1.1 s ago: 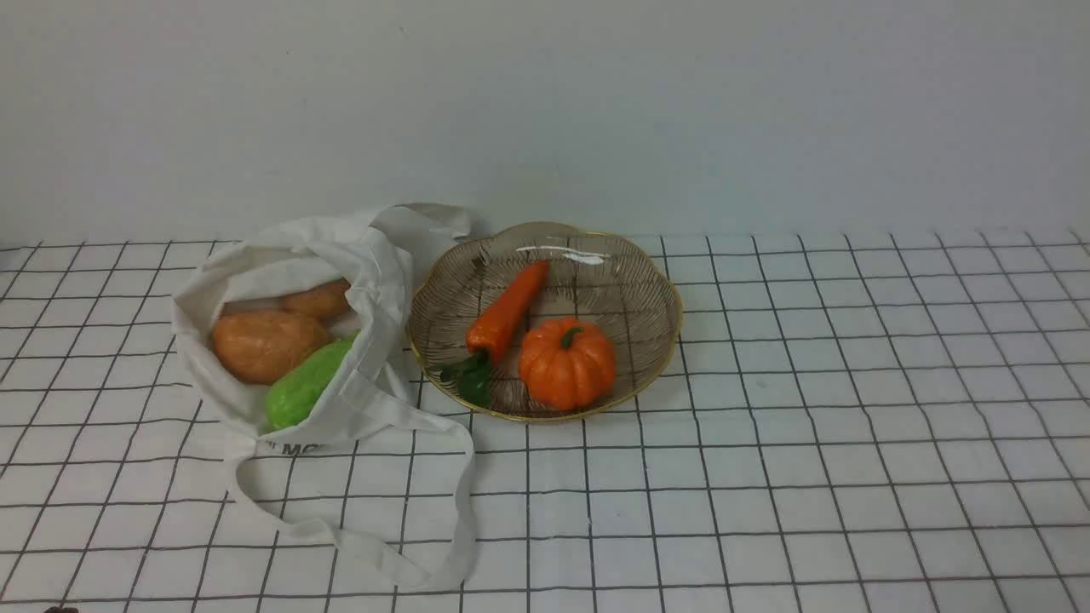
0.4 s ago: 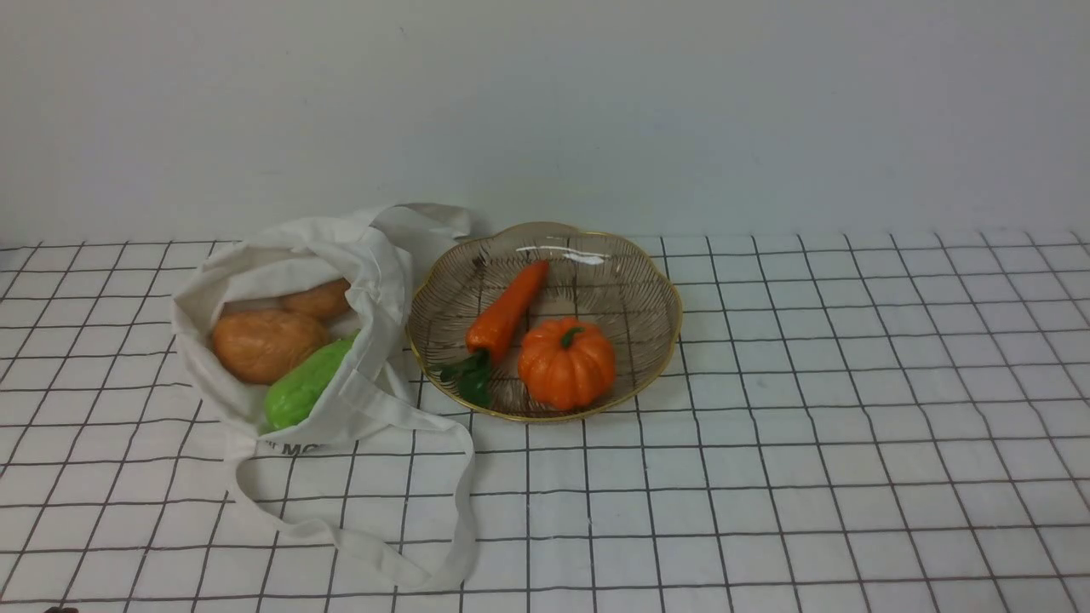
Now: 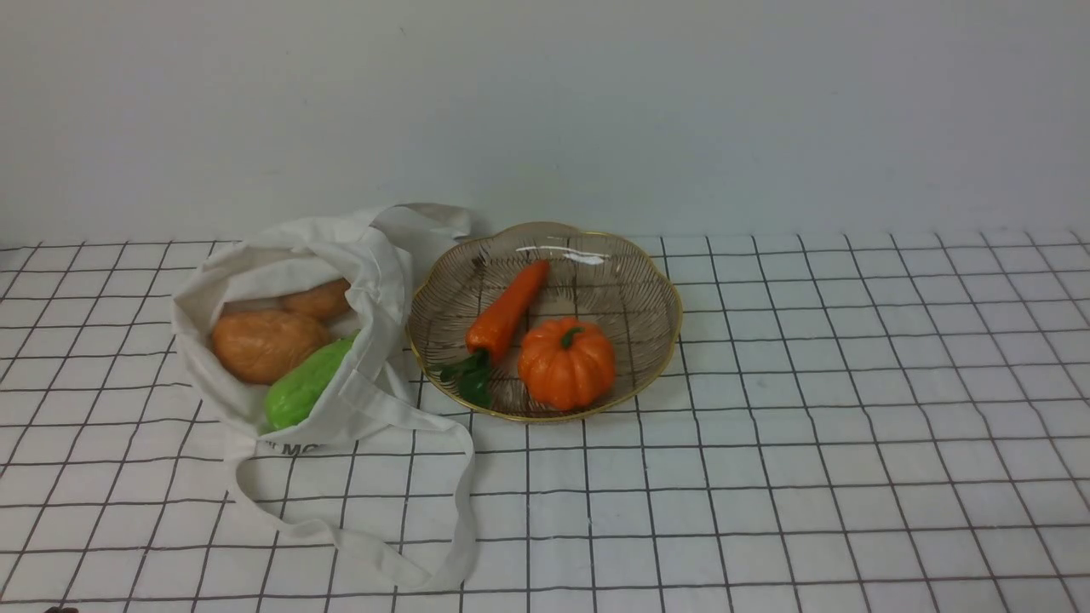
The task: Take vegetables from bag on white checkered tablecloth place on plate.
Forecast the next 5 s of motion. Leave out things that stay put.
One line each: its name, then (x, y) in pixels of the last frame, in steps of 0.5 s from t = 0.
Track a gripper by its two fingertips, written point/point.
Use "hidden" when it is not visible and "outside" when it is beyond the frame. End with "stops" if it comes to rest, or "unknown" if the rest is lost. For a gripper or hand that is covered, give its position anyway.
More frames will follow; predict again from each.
green gourd: (312, 381) (312, 381) (312, 381) (312, 381) (312, 381) (312, 381) (303, 372) (225, 327) (341, 309) (526, 302) (563, 300)
robot's left gripper: outside outside outside (185, 546)/(185, 546) (220, 438)/(229, 438) (250, 406)/(302, 410) (270, 413)/(312, 417) (202, 365)/(250, 372) (304, 308)/(353, 307) (489, 325)/(540, 328) (481, 272)/(544, 279)

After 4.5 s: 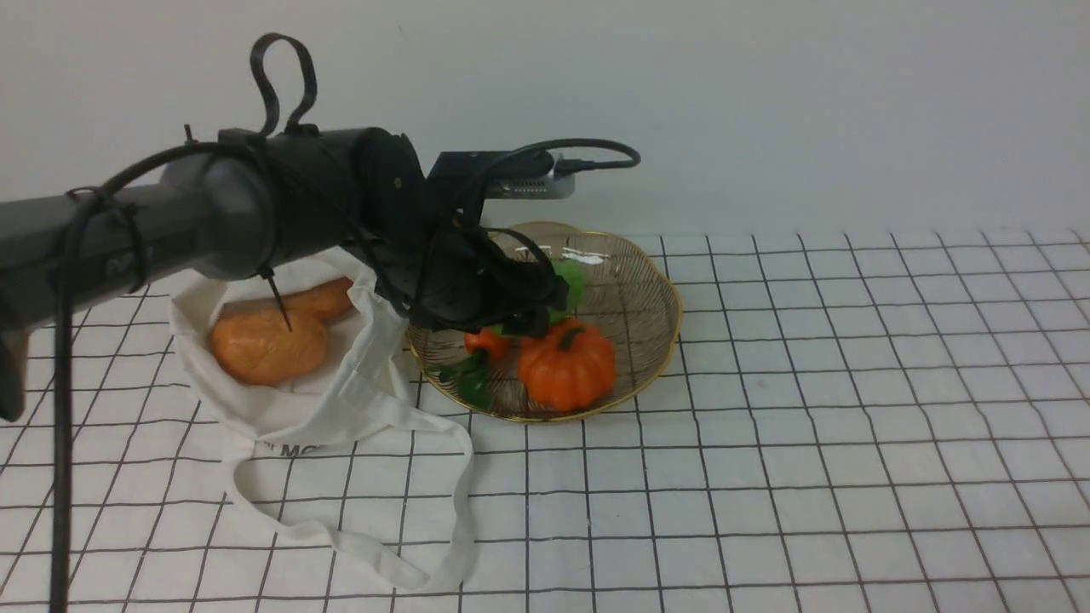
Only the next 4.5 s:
green gourd: (538, 301) (565, 300) (586, 298) stops
robot's left gripper: (489, 324)/(543, 328) (478, 261)/(537, 268) (193, 257)/(193, 257) (117, 491)/(117, 491) (78, 559)/(78, 559) (56, 562)/(56, 562) outside outside stops

